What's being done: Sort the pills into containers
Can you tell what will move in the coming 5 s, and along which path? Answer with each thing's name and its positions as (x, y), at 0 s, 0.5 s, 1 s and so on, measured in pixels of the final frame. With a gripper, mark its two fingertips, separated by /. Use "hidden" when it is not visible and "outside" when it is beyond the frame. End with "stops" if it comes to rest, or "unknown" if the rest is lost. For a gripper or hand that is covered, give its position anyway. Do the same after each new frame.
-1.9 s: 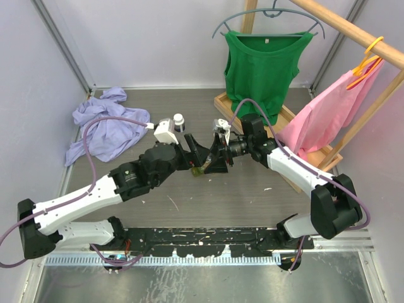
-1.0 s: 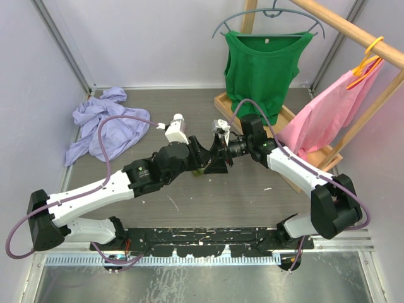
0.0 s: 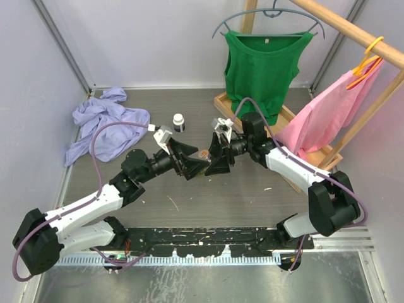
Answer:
robot's left gripper: (198, 149)/(208, 161) (186, 148)/(198, 150) (190, 148)/(211, 146) (196, 153)/(210, 151) (201, 153)/(210, 151) (203, 152)/(209, 153) (203, 148)/(207, 156) (181, 139)/(192, 147) (188, 152)/(206, 150) (197, 155)/(211, 153) (202, 156)/(210, 155)

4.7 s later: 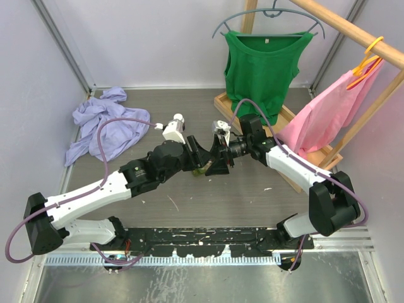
clear pill bottle with orange top: (205, 161) (206, 160) (206, 159) (206, 159) (206, 159) (206, 159) (206, 160) (197, 164) (166, 162) (146, 158) (137, 156)
robot's left gripper: (199, 156)/(210, 154) (204, 156)/(211, 159) (203, 149)/(213, 160) (195, 148)/(210, 152) (200, 154)/(213, 155) (205, 154)/(212, 155) (206, 155)/(211, 158) (200, 162)/(205, 165) (153, 157)/(161, 156) (125, 155)/(132, 150) (122, 151)/(138, 142)

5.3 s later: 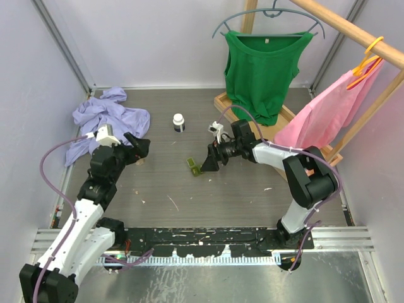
robot's left gripper: (132, 146)/(148, 140) (162, 160)/(170, 156) (169, 173)/(177, 168) (175, 163)/(182, 160) (179, 160)/(184, 157) (180, 160)/(185, 157) (181, 159)/(186, 157) (183, 160)/(188, 158) (188, 162)/(193, 161) (191, 170)/(194, 169) (197, 169)/(198, 169)

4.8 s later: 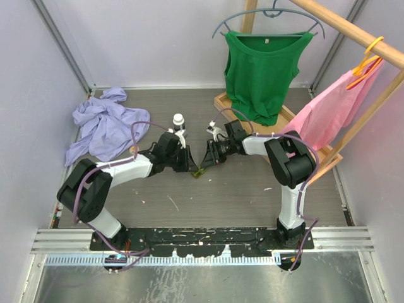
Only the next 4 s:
robot's left gripper: (195, 169)/(197, 169) (196, 171)/(197, 171) (197, 164)/(198, 164) (199, 173)/(199, 173) (191, 165)/(195, 165) (164, 139)/(183, 143) (141, 127)/(161, 132) (135, 130)/(155, 137) (136, 133)/(157, 141)
robot's right gripper: (201, 167)/(203, 167) (201, 167)/(203, 167) (201, 167)/(203, 167) (201, 167)/(203, 167) (201, 166)/(207, 163) (213, 157)/(218, 140) (225, 113)/(241, 91) (234, 95)/(256, 83) (237, 94)/(258, 83)

